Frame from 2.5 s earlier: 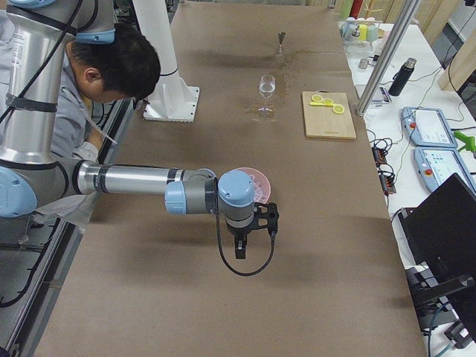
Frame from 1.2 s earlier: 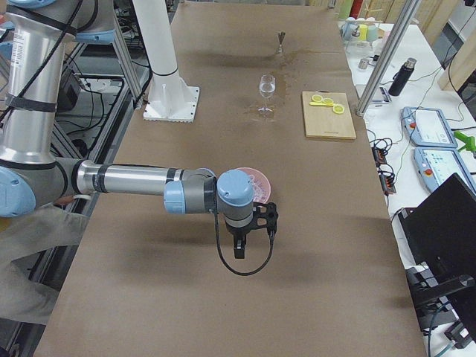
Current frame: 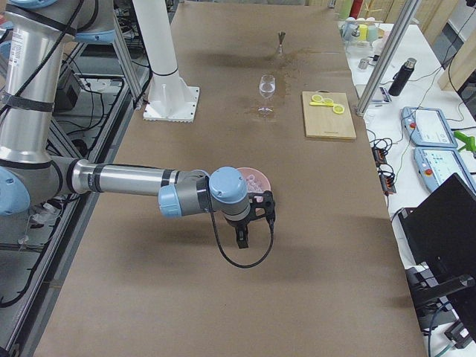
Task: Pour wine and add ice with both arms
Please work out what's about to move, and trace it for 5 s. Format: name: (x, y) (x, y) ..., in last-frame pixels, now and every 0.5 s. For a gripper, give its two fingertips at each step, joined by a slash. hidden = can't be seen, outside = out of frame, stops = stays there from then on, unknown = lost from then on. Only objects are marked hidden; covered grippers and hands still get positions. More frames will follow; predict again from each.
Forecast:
robot's left gripper: outside outside/(271, 2) outside/(278, 4) (284, 17)/(278, 23) (284, 20)/(277, 26) (279, 25)/(272, 31) (277, 31)/(271, 37) (277, 36)/(271, 42) (280, 38)/(275, 45) (280, 43)/(275, 50) (281, 44)/(276, 51)

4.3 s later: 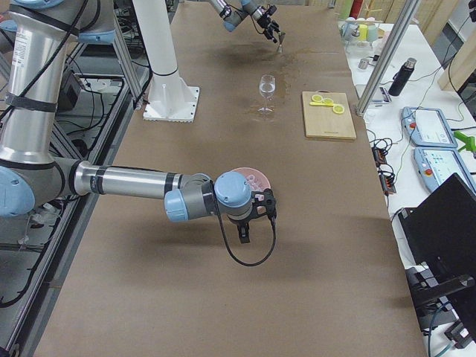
robot's left gripper: (280, 41)/(275, 48) (280, 44)/(275, 51) (281, 45)/(277, 52) (281, 44)/(278, 51) (283, 43)/(281, 49) (283, 45)/(282, 48) (282, 45)/(281, 47) (284, 43)/(283, 44) (286, 39)/(284, 40) (286, 42)/(284, 42) (290, 44)/(288, 45)

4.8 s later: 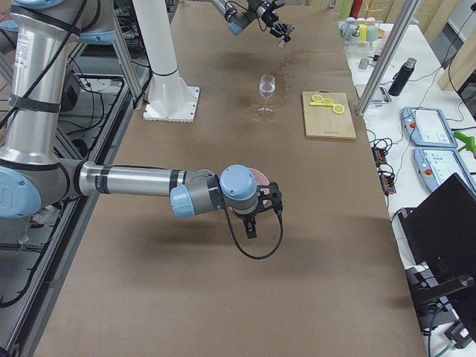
steel jigger: (286, 36) (287, 38) (288, 39) (284, 49) (279, 56) (277, 60) (274, 62) stops
robot's left gripper: (288, 43)/(286, 44) (292, 43)/(290, 45) (291, 46)/(289, 47) (289, 54)/(286, 56) (283, 63)/(281, 65) (282, 66)/(279, 69) (281, 68)/(278, 71) (280, 69)/(278, 72) (282, 67)/(279, 71) stops

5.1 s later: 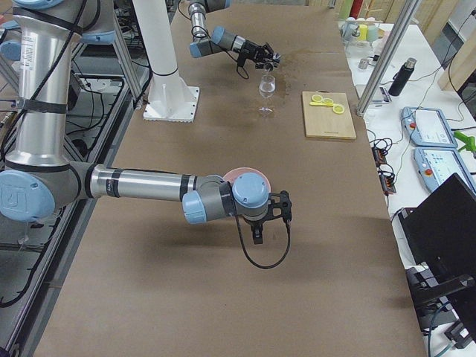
steel jigger: (272, 62) (272, 57) (272, 52) (275, 46) (283, 43) (292, 41) (301, 39) stops
robot's left gripper: (279, 65)/(278, 68) (278, 64)/(276, 67) (278, 57)/(277, 61) (283, 50)/(281, 54) (290, 46)/(290, 49) (301, 43)/(300, 45) (305, 43)/(306, 45) (304, 41)/(304, 43) stops
robot's right gripper: (256, 211)/(259, 237) (257, 212)/(259, 237) (261, 209)/(263, 235) (268, 205)/(272, 230) (275, 198)/(281, 222) (270, 169)/(275, 189) (264, 159)/(269, 179) stops

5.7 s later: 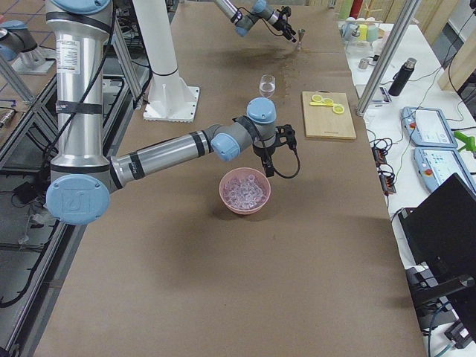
clear ice cube: (251, 193) (251, 193) (251, 193) (251, 193) (251, 193) (251, 192) (250, 189) (250, 186) (252, 175) (260, 147) (262, 124)
robot's left gripper: (295, 38)/(295, 45) (288, 29)/(287, 34) (284, 13)/(283, 16) (278, 12)/(277, 15) (275, 11)/(272, 15) (275, 5)/(272, 10) (275, 3)/(272, 8) (275, 2)/(272, 7) (273, 2)/(270, 7) stops
robot's right gripper: (263, 156)/(269, 176) (263, 160)/(268, 179) (261, 165)/(266, 184) (254, 169)/(260, 188) (250, 172)/(255, 190) (244, 179)/(249, 195) (242, 184)/(245, 197) (242, 189)/(244, 194) (248, 170)/(249, 175) (259, 122)/(260, 127) (257, 94)/(257, 98)

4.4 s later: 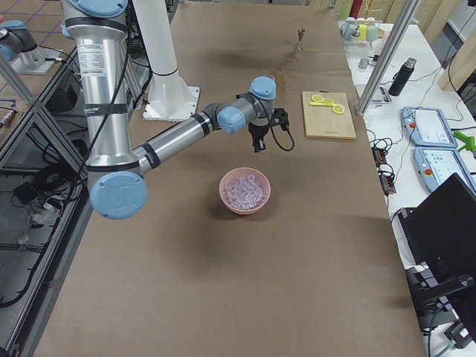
clear ice cube: (260, 151) (262, 127) (263, 104) (265, 80) hidden hidden hidden hidden (267, 91) stops
robot's left gripper: (273, 1)/(270, 6) (270, 2)/(268, 7) (268, 2)/(266, 7) (268, 2)/(266, 8) (268, 2)/(266, 7) (268, 2)/(266, 8) (268, 2)/(267, 7) (268, 2)/(266, 7) (265, 2)/(263, 7) stops
robot's right gripper: (259, 130)/(260, 134) (257, 97)/(257, 102) (261, 80)/(261, 84) (264, 77)/(264, 81) (267, 76)/(268, 82) (270, 70)/(271, 85) (277, 97)/(279, 114) (287, 160)/(293, 180) (275, 220)/(281, 245) (269, 232)/(274, 258) (272, 232)/(277, 258)

